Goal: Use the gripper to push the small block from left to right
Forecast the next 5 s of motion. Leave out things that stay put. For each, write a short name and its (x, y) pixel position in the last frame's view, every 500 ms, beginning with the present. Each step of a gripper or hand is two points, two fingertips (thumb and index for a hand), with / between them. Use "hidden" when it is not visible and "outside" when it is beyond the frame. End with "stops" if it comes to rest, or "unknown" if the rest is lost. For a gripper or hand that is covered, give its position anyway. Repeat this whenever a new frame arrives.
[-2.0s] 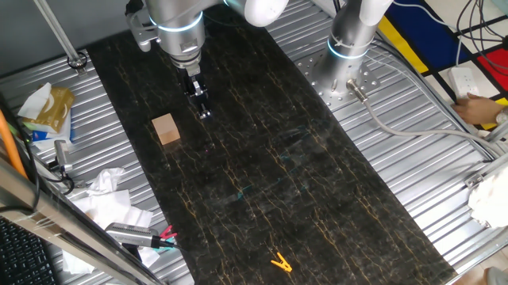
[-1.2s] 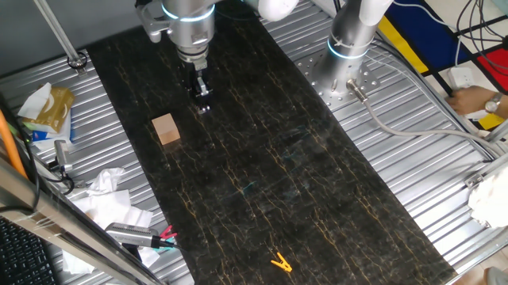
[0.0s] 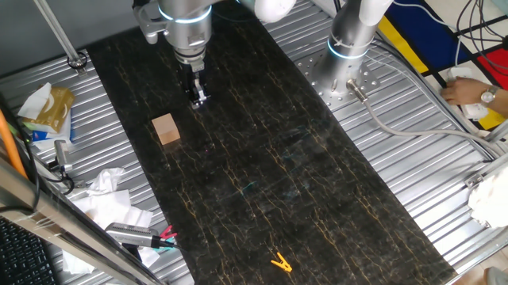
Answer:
white power strip: (467, 93) (465, 89) (451, 81) (441, 75) (435, 70) (432, 63) (430, 56) (421, 48) (414, 41) stops
human hand: (448, 84)/(441, 93) (451, 83)/(442, 94) (453, 89)/(444, 85) (446, 94)/(442, 88) (441, 93)/(436, 86) (436, 88)/(433, 80) (431, 81)/(431, 74) (425, 77)/(423, 64) (429, 80)/(427, 70) (460, 113)/(452, 106) outside
gripper: (195, 106)/(195, 106) (197, 105)/(195, 103) (198, 110)/(192, 99) (199, 114)/(187, 94) (198, 116)/(186, 96) (193, 113)/(180, 95) (184, 115)/(171, 97) (175, 119)/(163, 101) (166, 118)/(154, 101) (161, 119)/(150, 101) (159, 122)/(148, 105)

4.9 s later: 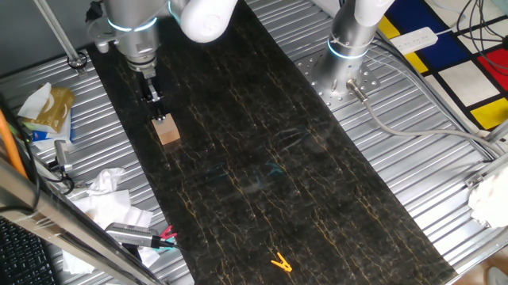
gripper: (159, 122)/(148, 105) (160, 126)/(147, 104) (162, 131)/(152, 113) (165, 134)/(155, 116) (166, 133)/(156, 115) (166, 132)/(156, 115) (167, 132)/(156, 115) (167, 133)/(155, 114) (167, 132)/(154, 113) (168, 132)/(152, 110) (168, 132)/(151, 109)

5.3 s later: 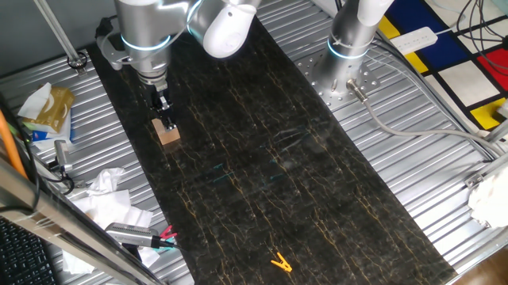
gray box with red button: (506, 109) (465, 97) stops
gripper: (168, 130)/(151, 107) (167, 131)/(151, 108) (166, 130)/(153, 111) (165, 128)/(155, 114) (165, 128)/(154, 114) (164, 128)/(155, 114) (161, 125)/(158, 119) (162, 125)/(157, 117) (164, 128)/(154, 114) (168, 130)/(151, 108) (168, 130)/(151, 108)

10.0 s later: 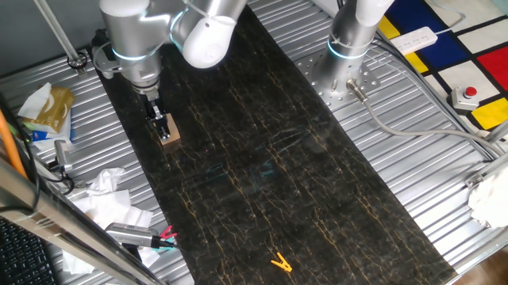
gripper: (164, 140)/(151, 118) (166, 142)/(153, 120) (168, 142)/(155, 120) (168, 146)/(156, 124) (169, 150)/(157, 127) (169, 150)/(157, 127) (169, 148)/(160, 129) (170, 149)/(159, 126) (170, 149)/(159, 126) stops

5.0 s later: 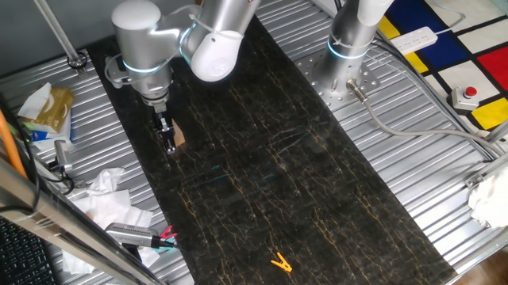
small wooden block: (171, 135) (172, 136) (174, 139) (176, 140) (177, 142) (179, 144) (182, 146) (184, 149) (186, 152) (188, 154) (190, 157)
gripper: (170, 152)/(161, 129) (171, 153)/(162, 130) (171, 156)/(163, 132) (172, 158)/(164, 135) (173, 160)/(165, 136) (174, 163)/(167, 138) (176, 166)/(169, 141) (177, 170)/(171, 144) (178, 172)/(173, 147) (178, 176)/(175, 150) (178, 180)/(175, 154)

